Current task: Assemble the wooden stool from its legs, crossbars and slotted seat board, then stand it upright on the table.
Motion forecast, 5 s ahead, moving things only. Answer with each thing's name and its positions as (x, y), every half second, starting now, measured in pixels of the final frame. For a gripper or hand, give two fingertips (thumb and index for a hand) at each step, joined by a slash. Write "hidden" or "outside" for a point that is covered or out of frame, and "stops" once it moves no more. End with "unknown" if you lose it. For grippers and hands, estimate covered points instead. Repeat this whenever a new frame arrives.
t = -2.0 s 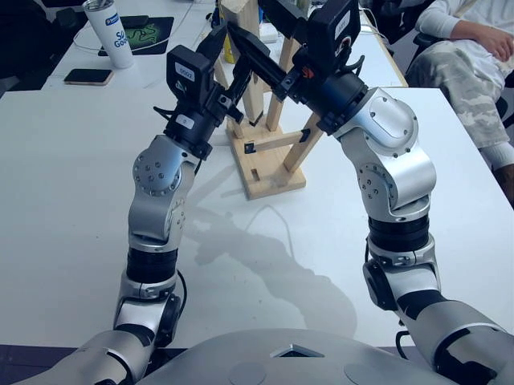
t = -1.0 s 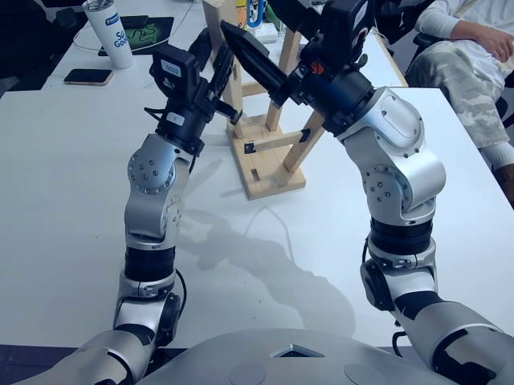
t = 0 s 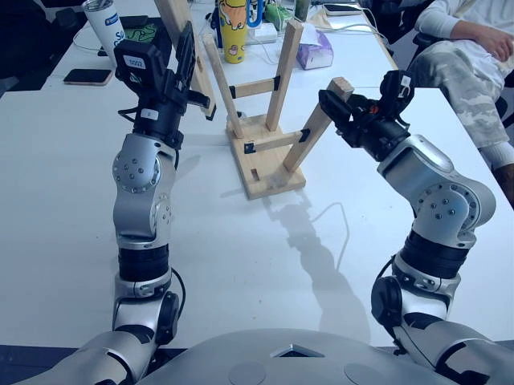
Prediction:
wooden stool leg: (186, 45) (185, 47) (184, 52) (190, 83) (201, 98) (210, 99) (218, 105) (228, 110) (230, 113) (228, 115) (234, 111)
wooden stool frame with slotted seat: (275, 122) (273, 120) (291, 109) (297, 105) stops
left gripper: (165, 22)/(190, 22) (164, 25)/(190, 24) (163, 30)/(187, 28) (167, 67)/(180, 61) (176, 86)/(182, 77) (187, 88)/(193, 78) (198, 93)/(206, 85) (207, 98)/(217, 90) (207, 101)/(218, 94) (206, 103)/(216, 96) (215, 99)/(225, 93)
right gripper: (320, 91)/(346, 91) (317, 98)/(339, 97) (335, 91)/(354, 93) stops

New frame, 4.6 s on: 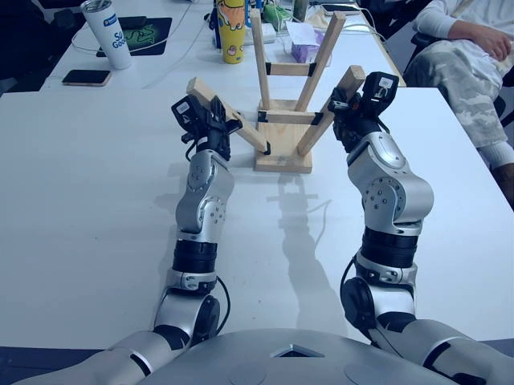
wooden stool leg: (228, 115) (235, 111) (242, 107) (248, 103) (260, 100) (264, 98) (262, 101) (260, 104) (260, 104) (254, 106) (252, 106)
left gripper: (206, 103)/(216, 96) (217, 97)/(228, 92) (229, 91)/(239, 87) (239, 86)/(250, 83) (254, 82)/(264, 81) (258, 79)/(269, 81) (249, 82)/(266, 86) (243, 85)/(265, 91) (247, 92)/(268, 98) (249, 120)/(274, 125) (225, 139)/(246, 144)
right gripper: (335, 89)/(354, 93) (336, 89)/(355, 93) (337, 89)/(356, 93) (338, 88)/(357, 92) (343, 90)/(363, 94) (347, 88)/(367, 93) (344, 89)/(364, 93) (342, 89)/(363, 92) (343, 89)/(363, 93) (338, 86)/(358, 90) (335, 86)/(355, 90)

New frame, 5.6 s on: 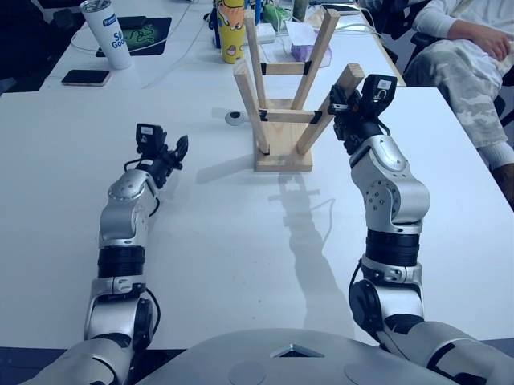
wooden stool leg: (251, 105) (249, 106) (246, 108) (246, 108) (246, 108) (248, 109) (248, 109) (243, 109) (243, 109) (263, 105) (253, 107)
left gripper: (165, 133)/(187, 136) (166, 18)/(183, 13) (189, 5)/(204, 0) (209, 0)/(226, 0) (171, 0)/(187, 0) (180, 12)/(194, 12) (195, 65)/(205, 64) (136, 134)/(143, 131) (170, 132)/(177, 131) (254, 117)/(260, 118) (245, 133)/(252, 134)
human hand on the right: (508, 41)/(509, 55) (508, 41)/(509, 55) (508, 41)/(509, 55) (508, 41)/(509, 55) (508, 41)/(509, 55) (509, 43)/(510, 56) (509, 44)/(510, 58) (506, 41)/(506, 55) (506, 41)/(506, 55) (502, 46)/(500, 61) (465, 50)/(472, 67)

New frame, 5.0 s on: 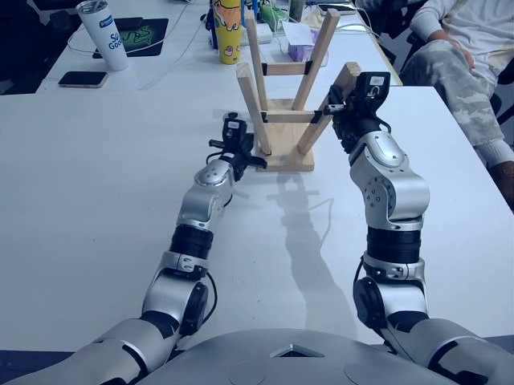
wooden stool leg: (253, 107) (258, 106) (253, 106) (249, 107) (251, 107) (251, 107) (251, 107) (248, 108) (248, 107) (260, 102) (265, 100)
wooden stool frame with slotted seat: (292, 103) (296, 103) (290, 104) (285, 105) (288, 105) (288, 105) (288, 105) (279, 101) (274, 98) (278, 93) (280, 91)
left gripper: (245, 133)/(252, 134) (248, 117)/(255, 118) (274, 120)/(281, 121) (273, 134)/(280, 136) (243, 144)/(249, 145) (199, 105)/(207, 104) (196, 0)/(209, 0) (227, 14)/(238, 15) (241, 22)/(251, 23) (191, 6)/(202, 7) (171, 26)/(179, 24)
right gripper: (334, 87)/(355, 90) (340, 86)/(360, 89) (333, 86)/(354, 90) (322, 96)/(345, 98) (316, 109)/(341, 109) (361, 0)/(396, 0) (369, 0)/(403, 0) (372, 13)/(400, 16) (372, 27)/(395, 33) (361, 44)/(383, 49) (350, 50)/(367, 54)
human hand on the right: (465, 50)/(472, 67) (468, 50)/(475, 67) (468, 50)/(474, 67) (468, 50)/(475, 67) (471, 51)/(478, 68) stops

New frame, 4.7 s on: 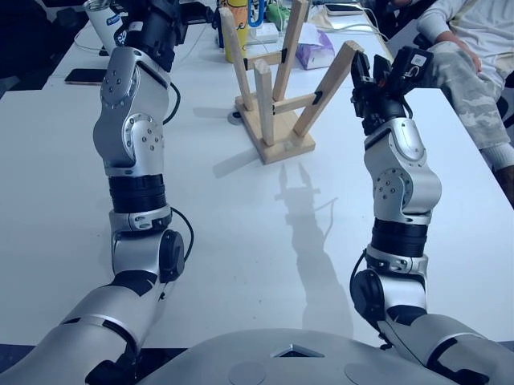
wooden stool leg: (265, 100) (262, 100) (256, 98) (258, 120) (259, 141) (260, 163) (258, 163) (261, 163) (291, 166) (332, 164) (345, 159)
wooden stool frame with slotted seat: (280, 91) (281, 91) (284, 91) (271, 105) (257, 118) (243, 132) (240, 132) (243, 132) (260, 137) (281, 143) (288, 143)
left gripper: (171, 0)/(182, 0) (171, 30)/(180, 28) (172, 38)/(181, 36) (143, 46)/(151, 43) (114, 53)/(122, 50) (84, 60)/(92, 57) (154, 122)/(161, 124) (176, 145)/(182, 148) (197, 159)/(202, 162) (215, 173)/(221, 175) (219, 177)/(225, 180)
right gripper: (357, 51)/(378, 55) (347, 52)/(364, 55) (338, 59)/(356, 57) (362, 40)/(386, 38) (386, 20)/(416, 19) (410, 0)/(446, 0) (336, 142)/(355, 141) (314, 195)/(324, 193) (313, 197)/(321, 194) (324, 189)/(331, 186) (330, 188)/(337, 185)

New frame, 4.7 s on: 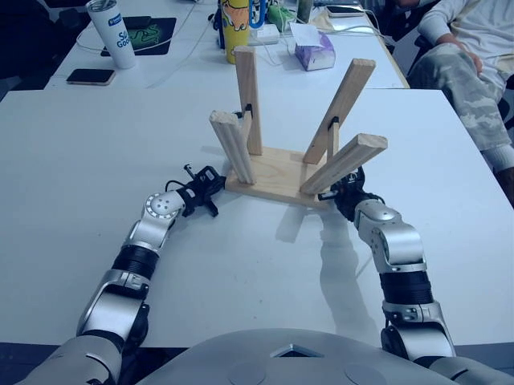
wooden stool leg: (346, 162) (345, 158) (344, 153) (343, 149) (331, 123) (319, 97) (315, 94) (314, 97) (324, 94) (325, 94) (322, 101)
wooden stool frame with slotted seat: (288, 145) (287, 142) (286, 138) (284, 135) (279, 134) (274, 133) (271, 134) (269, 136) (281, 135) (282, 134) (278, 124)
left gripper: (219, 178)/(226, 180) (218, 176)/(225, 179) (218, 175)/(224, 178) (217, 173)/(223, 176) (195, 160)/(201, 163) (172, 147)/(179, 149) (185, 155)/(191, 158) (206, 168)/(212, 172) (217, 173)/(223, 176) (217, 172)/(223, 175) (206, 144)/(214, 147)
right gripper: (331, 187)/(338, 184) (330, 188)/(337, 185) (329, 190)/(336, 187) (328, 192)/(335, 188) (337, 167)/(344, 164) (347, 141)/(354, 139) (335, 155)/(342, 152) (318, 178)/(325, 175) (327, 182)/(334, 178) (326, 184)/(333, 181) (331, 157)/(337, 153)

